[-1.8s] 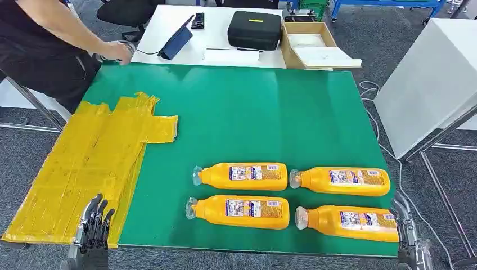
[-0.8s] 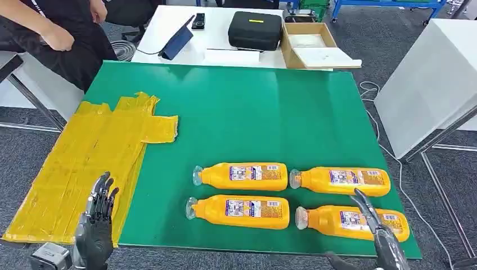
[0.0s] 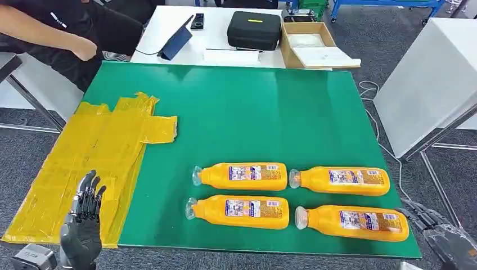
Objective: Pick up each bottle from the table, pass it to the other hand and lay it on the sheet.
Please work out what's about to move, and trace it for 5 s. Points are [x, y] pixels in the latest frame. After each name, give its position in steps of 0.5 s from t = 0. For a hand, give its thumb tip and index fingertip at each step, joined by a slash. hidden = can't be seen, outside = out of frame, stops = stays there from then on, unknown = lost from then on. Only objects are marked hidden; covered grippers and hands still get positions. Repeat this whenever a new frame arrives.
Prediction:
left robot hand: [69, 217]/[94, 171] [55, 227]/[83, 171] [40, 237]/[72, 172] [28, 244]/[63, 172] [20, 246]/[57, 173] [23, 242]/[60, 170] [29, 237]/[64, 166] [33, 231]/[67, 163] [36, 226]/[70, 159] [42, 219]/[75, 155] [45, 217]/[79, 155]
right robot hand: [399, 263]/[397, 209] [388, 255]/[388, 206] [377, 247]/[379, 203] [369, 241]/[374, 202] [366, 239]/[373, 202] [367, 240]/[376, 204] [369, 241]/[380, 206] [372, 243]/[381, 210] [375, 246]/[382, 214] [375, 247]/[387, 213] [376, 248]/[385, 218]
human hand on the left: [95, 49]/[89, 58] [123, 39]/[124, 43] [151, 28]/[158, 28] [168, 22]/[178, 19] [168, 22]/[177, 19] [146, 38]/[152, 39] [120, 58]/[119, 63] [109, 68]/[107, 75] stops
human hand on the right: outside outside outside [134, 41]/[137, 45] outside outside outside outside outside [144, 21]/[153, 19] [143, 21]/[152, 19]

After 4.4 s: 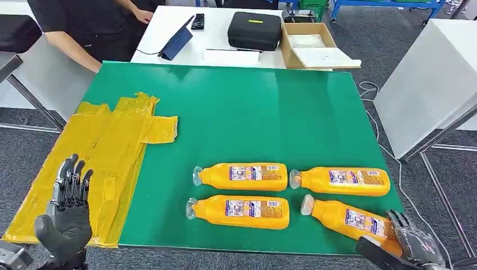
orange juice bottle: [357, 223] [356, 225] [356, 227] [374, 226] [405, 223] [377, 192] [309, 142] [264, 127] [241, 114] [215, 109] [197, 133]
left robot hand: [42, 219]/[75, 155] [45, 218]/[78, 155] [48, 216]/[82, 155] [48, 217]/[83, 155] [46, 219]/[82, 156] [77, 211]/[103, 150] [128, 196]/[140, 139] [177, 182]/[165, 129] [195, 171]/[175, 123] [202, 160]/[179, 117] [198, 154]/[170, 117]
right robot hand: [375, 247]/[388, 213] [376, 248]/[386, 217] [377, 249]/[384, 221] [406, 249]/[405, 215] [454, 247]/[443, 202] [425, 217]/[414, 171] [344, 169]/[341, 129] [296, 157]/[297, 119] [274, 149]/[276, 108] [251, 143]/[253, 105] [233, 158]/[232, 124]

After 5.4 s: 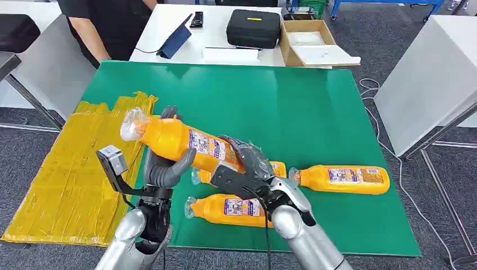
orange juice bottle: [186, 144] [171, 148] [165, 152] [163, 153] [160, 155] [157, 157] [137, 160] [118, 163] [101, 163] [98, 156] [111, 155]
left robot hand: [193, 150]/[168, 107] [183, 151]/[157, 107] [178, 152]/[159, 122] [176, 153]/[157, 125] [171, 154]/[154, 126] [168, 157]/[151, 129] [152, 159]/[130, 133] [136, 161]/[108, 136] [118, 166]/[98, 140] [111, 174]/[125, 140] [124, 167]/[135, 140]
right robot hand: [221, 169]/[220, 136] [206, 175]/[203, 139] [203, 178]/[200, 140] [201, 179]/[198, 142] [200, 191]/[191, 145] [201, 195]/[192, 148] [245, 184]/[242, 136] [288, 173]/[292, 125] [324, 163]/[332, 115] [323, 158]/[329, 110] [311, 154]/[316, 106]

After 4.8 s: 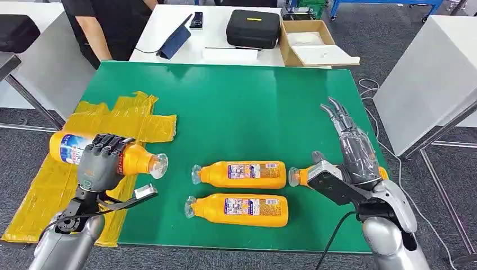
orange juice bottle: [104, 154] [121, 155] [130, 153] [129, 156] [96, 144] [43, 118] [89, 76] [129, 44] [139, 46] stops
left robot hand: [121, 169]/[134, 139] [129, 166]/[137, 142] [134, 162]/[140, 135] [102, 155]/[97, 123] [50, 166]/[46, 129] [0, 190]/[9, 147] [0, 196]/[6, 150] [0, 198]/[4, 151] [0, 192]/[7, 146] [0, 186]/[10, 142] [1, 180]/[19, 137]
right robot hand: [316, 153]/[321, 105] [304, 155]/[308, 108] [296, 157]/[301, 112] [302, 169]/[312, 122] [324, 191]/[333, 142] [350, 215]/[354, 166] [347, 207]/[354, 163] [345, 198]/[355, 160] [347, 191]/[359, 158] [344, 191]/[359, 162] [341, 188]/[356, 157]
human hand on the left: outside outside [119, 35]/[126, 41] [114, 92]/[100, 101] [87, 121]/[64, 134] [47, 106]/[31, 121] [91, 81]/[87, 95] [129, 62]/[135, 76] [126, 66]/[130, 78] [107, 69]/[104, 77] outside

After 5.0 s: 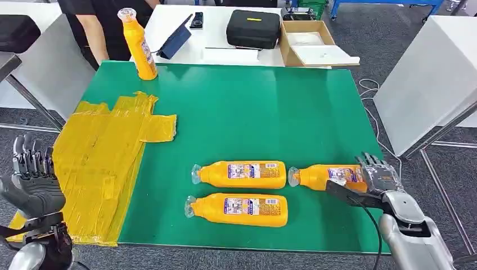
orange juice bottle: [341, 180] [340, 176] [338, 174] [339, 175] [341, 177] [343, 176] [343, 178] [346, 177] [366, 169] [359, 139] [332, 102]
left robot hand: [1, 180]/[19, 137] [0, 179]/[16, 139] [0, 178]/[13, 136] [0, 174]/[17, 132] [0, 170]/[21, 130] [2, 168]/[23, 130] [1, 171]/[22, 132] [2, 174]/[23, 136] [2, 183]/[25, 144] [0, 201]/[19, 156] [50, 182]/[63, 144]
right robot hand: [341, 188]/[356, 157] [332, 183]/[343, 153] [328, 180]/[338, 151] [338, 183]/[347, 154] [347, 186]/[356, 159] [350, 187]/[360, 164] [351, 188]/[361, 166] [355, 187]/[364, 164] [382, 181]/[387, 150] [378, 155]/[385, 116] [354, 119]/[358, 78]

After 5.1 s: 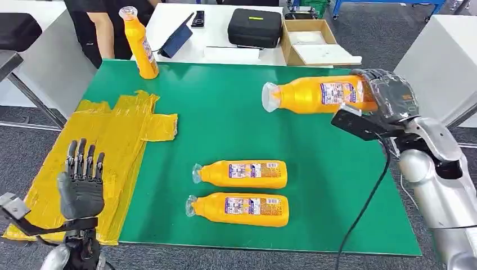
orange juice bottle: [326, 95] [281, 100] [235, 114] [216, 115] [206, 116] [193, 120] [179, 128] [168, 136] [157, 137] [146, 138] [134, 139]
left robot hand: [63, 176]/[74, 141] [121, 162]/[106, 128] [151, 154]/[132, 119] [167, 153]/[147, 120] [183, 151]/[156, 118] [181, 144]/[151, 112] [178, 139]/[150, 103] [170, 135]/[144, 102] [159, 134]/[134, 101] [153, 134]/[131, 105] [146, 134]/[128, 109]
right robot hand: [349, 111]/[352, 71] [304, 117]/[305, 78] [260, 131]/[260, 95] [244, 132]/[244, 96] [234, 134]/[235, 98] [219, 137]/[224, 102] [202, 144]/[206, 108] [190, 152]/[193, 113] [180, 154]/[183, 114] [172, 157]/[174, 116] [164, 160]/[165, 117]

